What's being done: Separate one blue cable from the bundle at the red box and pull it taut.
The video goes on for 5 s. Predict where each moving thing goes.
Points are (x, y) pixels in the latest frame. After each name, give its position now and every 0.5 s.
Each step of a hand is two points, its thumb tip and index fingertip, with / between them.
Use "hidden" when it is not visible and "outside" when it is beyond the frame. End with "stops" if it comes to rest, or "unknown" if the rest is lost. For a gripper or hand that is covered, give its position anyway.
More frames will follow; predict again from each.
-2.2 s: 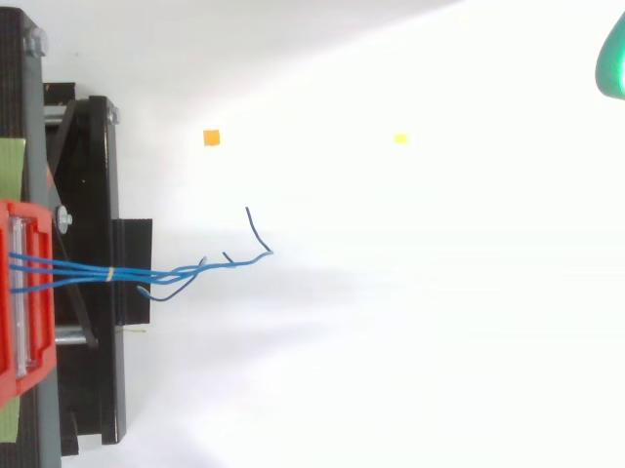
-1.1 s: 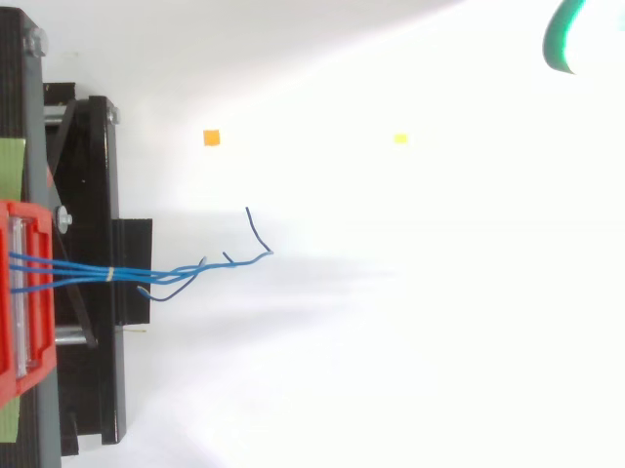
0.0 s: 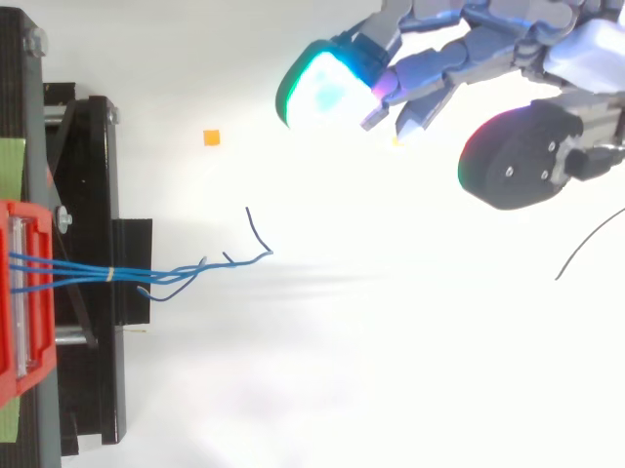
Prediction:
blue cable bundle: (143, 273) (143, 273) (143, 273) (143, 273) (143, 273) (143, 273) (146, 275) (148, 269) (150, 255) (151, 241) (153, 249)
five-fingered robot hand: (463, 175)/(312, 127) (367, 204)/(249, 163) (272, 232)/(185, 199) (208, 263)/(139, 232) (191, 301)/(119, 262) (173, 338)/(100, 292) (159, 345)/(110, 308) (150, 301)/(121, 303) (142, 277)/(122, 287) (135, 259)/(120, 269) (140, 286)/(120, 279)

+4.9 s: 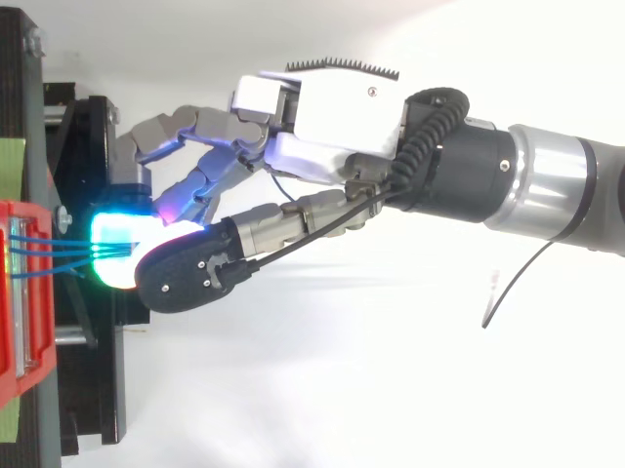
five-fingered robot hand: (139, 285)/(119, 278) (146, 293)/(126, 285) (140, 292)/(130, 287) (140, 282)/(133, 287) (140, 271)/(136, 288) (139, 280)/(137, 288) (143, 297)/(139, 287) (152, 312)/(140, 284) (155, 317)/(142, 283) (154, 314)/(143, 283) (153, 301)/(145, 283)

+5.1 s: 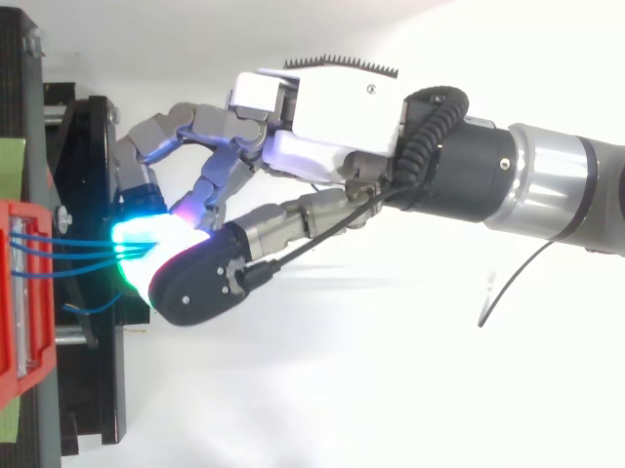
blue cable bundle: (159, 251) (159, 251) (160, 252) (160, 253) (161, 255) (162, 261) (162, 262) (162, 262) (163, 266) (163, 271) (164, 275)
five-fingered robot hand: (152, 297)/(146, 283) (144, 284)/(146, 283) (145, 286)/(147, 282) (153, 304)/(150, 281) (165, 323)/(151, 284) (159, 306)/(148, 289) (144, 284)/(148, 290) (155, 301)/(150, 290) (156, 304)/(153, 293) (156, 307)/(156, 295) (156, 310)/(158, 298)

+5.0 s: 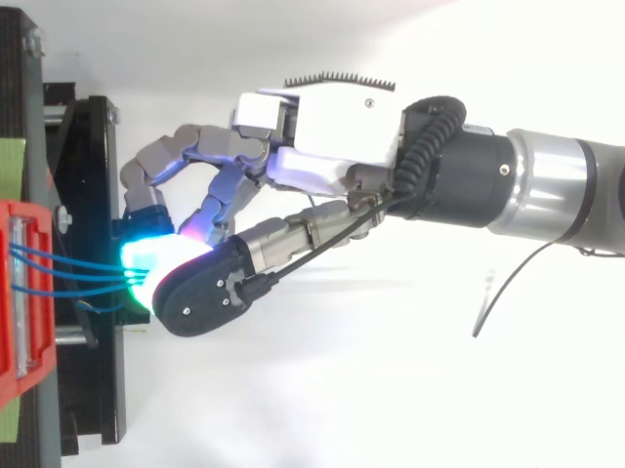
blue cable bundle: (164, 275) (164, 278) (166, 274) (166, 269) (170, 263) (170, 262) (170, 263) (174, 266) stops
five-fingered robot hand: (156, 310)/(158, 298) (161, 314)/(164, 293) (187, 350)/(168, 294) (182, 340)/(165, 292) (173, 291)/(152, 294) (159, 294)/(152, 292) (165, 303)/(162, 291) (207, 331)/(189, 293) (204, 307)/(182, 295) (187, 279)/(172, 293) (188, 296)/(170, 292)

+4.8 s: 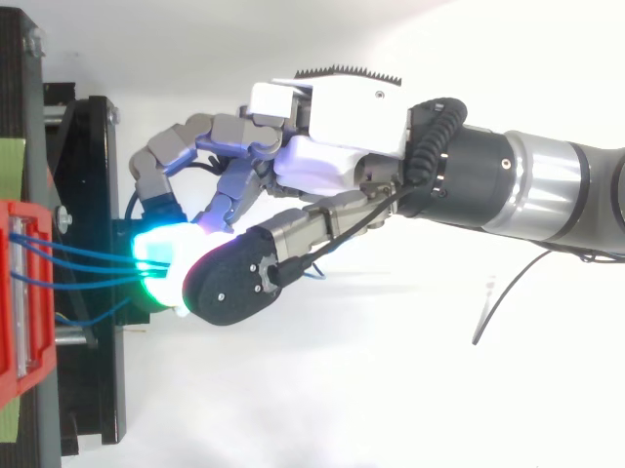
blue cable bundle: (175, 270) (175, 271) (175, 274) (175, 275) (177, 276) (178, 275) (176, 269) (174, 262) stops
five-fingered robot hand: (186, 294)/(170, 292) (192, 297)/(170, 292) (191, 301)/(170, 293) (193, 307)/(172, 292) (182, 263)/(169, 292) (201, 267)/(166, 291) (198, 284)/(163, 288) (187, 301)/(160, 285) (185, 298)/(161, 284) (186, 290)/(163, 283) (188, 300)/(166, 285)

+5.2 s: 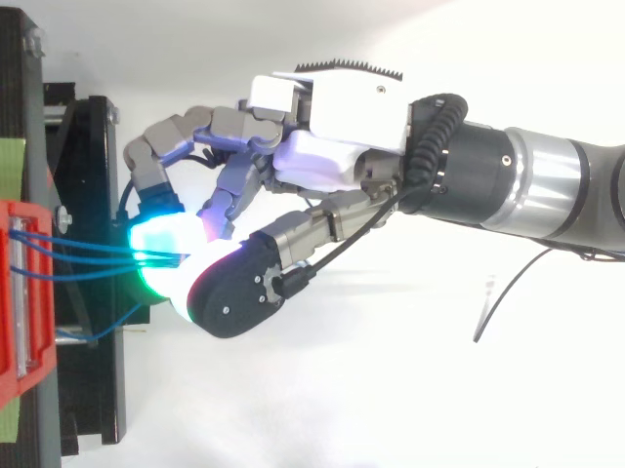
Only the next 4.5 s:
five-fingered robot hand: (189, 308)/(167, 286) (202, 323)/(171, 288) (203, 312)/(172, 289) (193, 296)/(171, 287) (196, 310)/(171, 286) (203, 321)/(169, 285) (201, 306)/(164, 285) (200, 280)/(158, 284) (205, 291)/(157, 281) (188, 303)/(158, 275)

